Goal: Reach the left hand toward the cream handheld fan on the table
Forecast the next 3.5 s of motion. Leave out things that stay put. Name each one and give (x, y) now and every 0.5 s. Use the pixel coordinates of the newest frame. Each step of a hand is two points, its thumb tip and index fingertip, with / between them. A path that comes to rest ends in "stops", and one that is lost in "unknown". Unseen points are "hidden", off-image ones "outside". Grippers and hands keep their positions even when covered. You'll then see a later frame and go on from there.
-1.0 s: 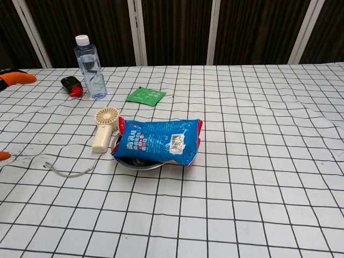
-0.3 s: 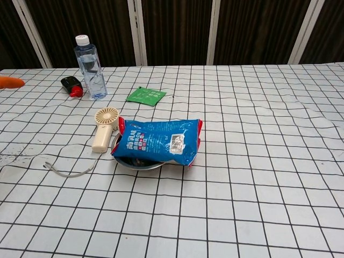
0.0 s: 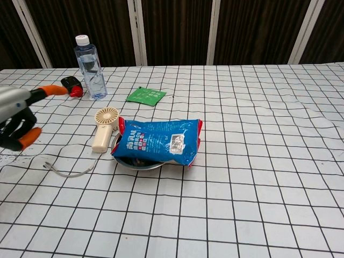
silver robot hand with orange fingertips: (40, 130)/(68, 91) (82, 135)/(101, 114) (84, 140)/(102, 120) (87, 143)/(103, 124) (86, 145)/(103, 126) (86, 147)/(104, 127) (85, 144)/(103, 124) (51, 117)/(67, 59)

